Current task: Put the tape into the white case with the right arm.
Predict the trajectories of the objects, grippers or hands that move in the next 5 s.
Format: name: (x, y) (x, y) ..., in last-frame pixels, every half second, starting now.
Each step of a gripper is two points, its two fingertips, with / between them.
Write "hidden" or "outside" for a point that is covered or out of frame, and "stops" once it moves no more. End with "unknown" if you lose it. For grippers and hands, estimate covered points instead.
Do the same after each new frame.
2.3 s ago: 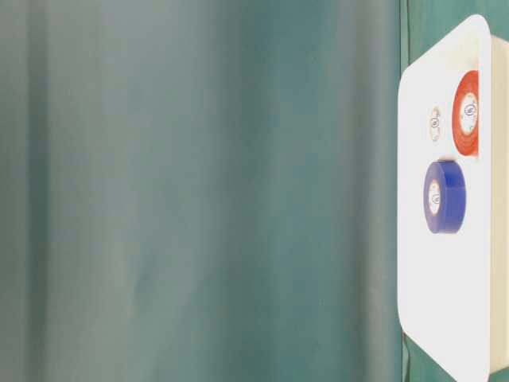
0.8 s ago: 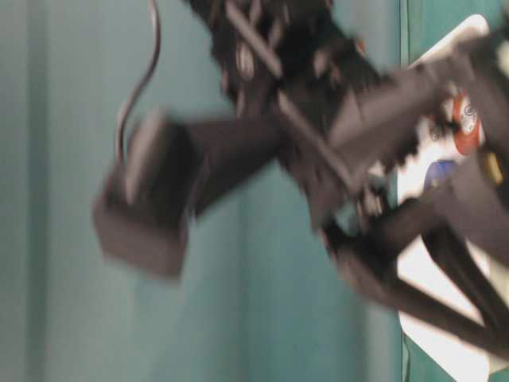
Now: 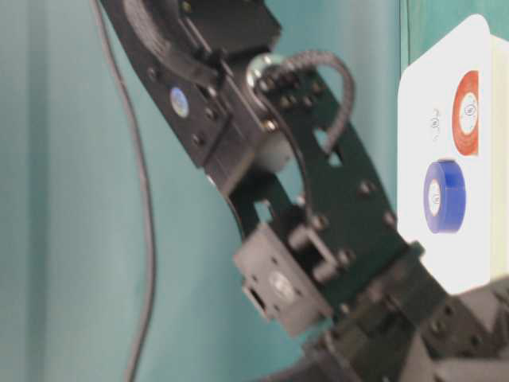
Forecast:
black tape roll: hidden hidden hidden hidden hidden hidden hidden hidden (406, 356) (411, 307) (432, 283)
robot's right gripper: outside outside outside outside outside outside outside outside (381, 343)/(378, 337) (369, 294)/(366, 288) (421, 274)/(416, 270)

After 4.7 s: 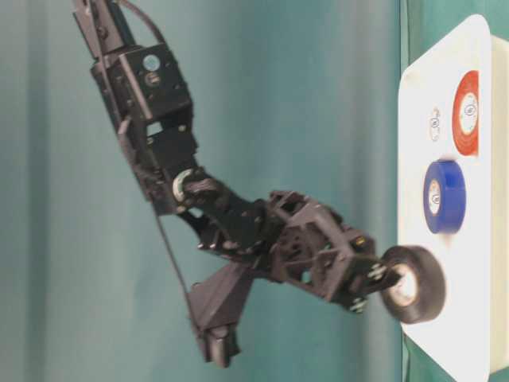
black tape roll: (413, 284) (449, 283) (474, 287) (473, 293) stops
robot's right gripper: (388, 275)/(385, 270) (427, 274)/(422, 270) (434, 295)/(395, 251) (408, 207)/(375, 173) (411, 85)/(379, 69) outside outside outside outside outside outside

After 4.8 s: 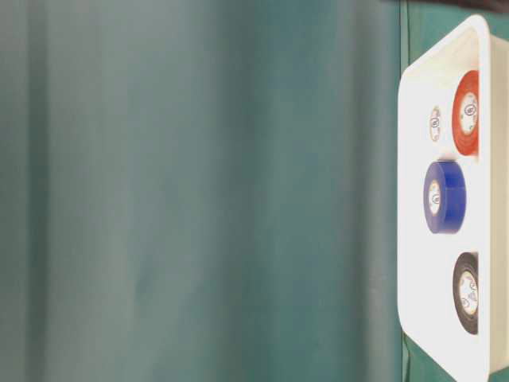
green tape roll: hidden hidden hidden hidden hidden hidden hidden hidden hidden (472, 168) (421, 192)
robot's right gripper: outside outside outside outside outside outside outside outside outside (485, 156)/(477, 157) (428, 191)/(424, 190)

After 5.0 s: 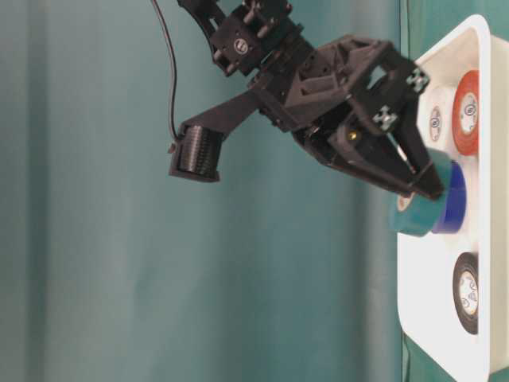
green tape roll: (421, 192) (469, 197) (471, 198) stops
robot's right gripper: (428, 191)/(423, 190) (448, 199)/(421, 190) (459, 179)/(421, 169) (425, 19)/(392, 35) outside outside outside outside (507, 56)/(467, 95) outside/(496, 318) outside

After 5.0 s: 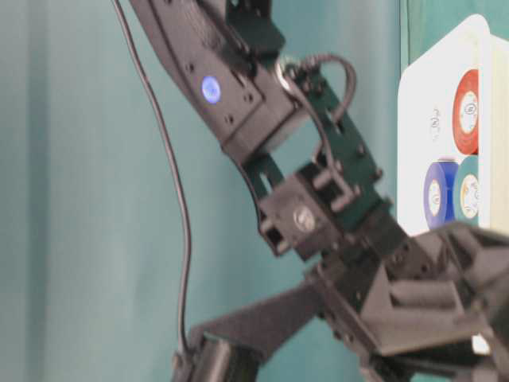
yellow tape roll: hidden hidden hidden hidden hidden hidden hidden (419, 373) (400, 338) (390, 280) (404, 263)
robot's right gripper: outside outside outside outside outside outside outside outside (393, 349)/(389, 341) (393, 285)/(390, 279) (397, 275)/(394, 270)

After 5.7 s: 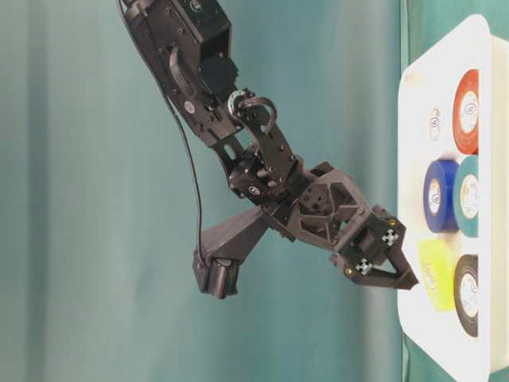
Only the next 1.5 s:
robot's right gripper: (404, 286)/(383, 258) (392, 260)/(366, 225) (386, 138)/(362, 122) (387, 35)/(364, 35)

